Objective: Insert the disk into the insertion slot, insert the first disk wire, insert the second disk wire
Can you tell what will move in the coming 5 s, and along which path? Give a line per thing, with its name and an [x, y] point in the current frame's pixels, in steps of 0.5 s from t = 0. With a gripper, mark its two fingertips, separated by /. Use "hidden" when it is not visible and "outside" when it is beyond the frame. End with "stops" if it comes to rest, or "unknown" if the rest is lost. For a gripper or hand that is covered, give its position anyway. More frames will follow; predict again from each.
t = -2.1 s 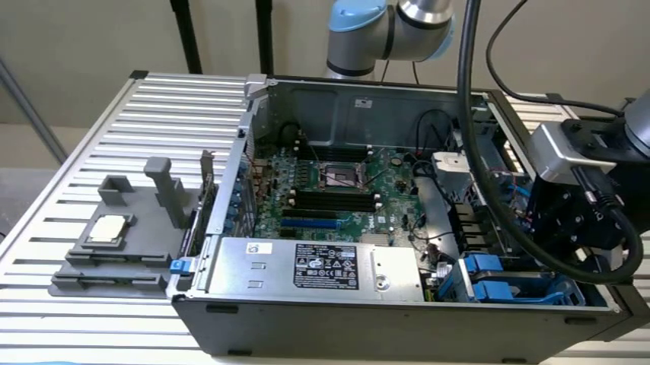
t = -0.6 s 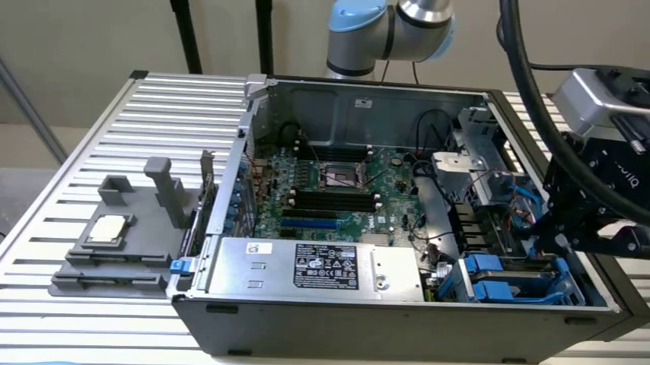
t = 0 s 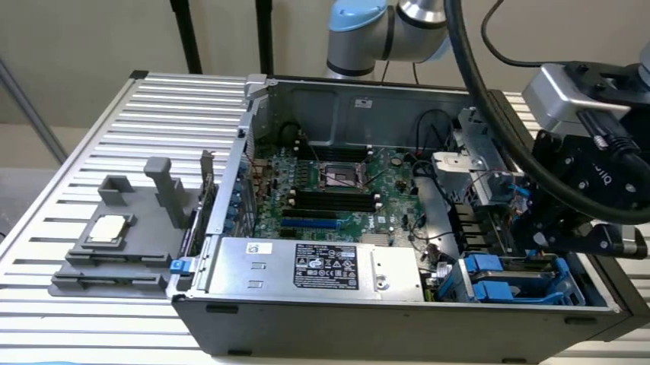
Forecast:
gripper: [520, 231]/[525, 244] [511, 230]/[516, 243] [511, 230]/[516, 243] [511, 230]/[516, 243] [511, 230]/[516, 243] [510, 227]/[515, 239] [512, 221]/[516, 234] stops

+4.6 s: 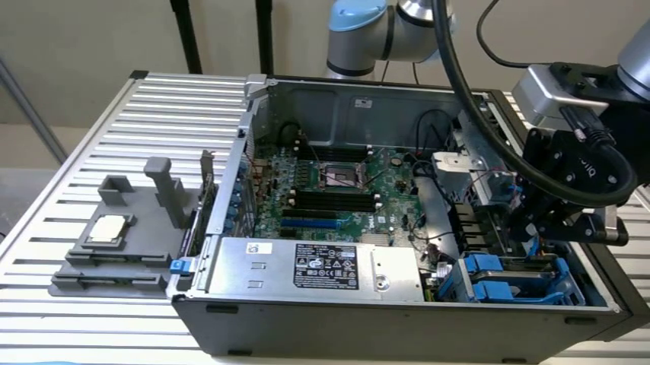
blue SATA cable: [533, 242] [532, 243] [532, 246] [532, 251] [533, 256] [534, 260] stops
gripper: [513, 224]/[518, 236] [514, 227]/[516, 233] [513, 232]/[515, 237] [513, 237]/[515, 243] [518, 243]/[520, 248] [516, 246]/[518, 251] [516, 248]/[518, 253] stops

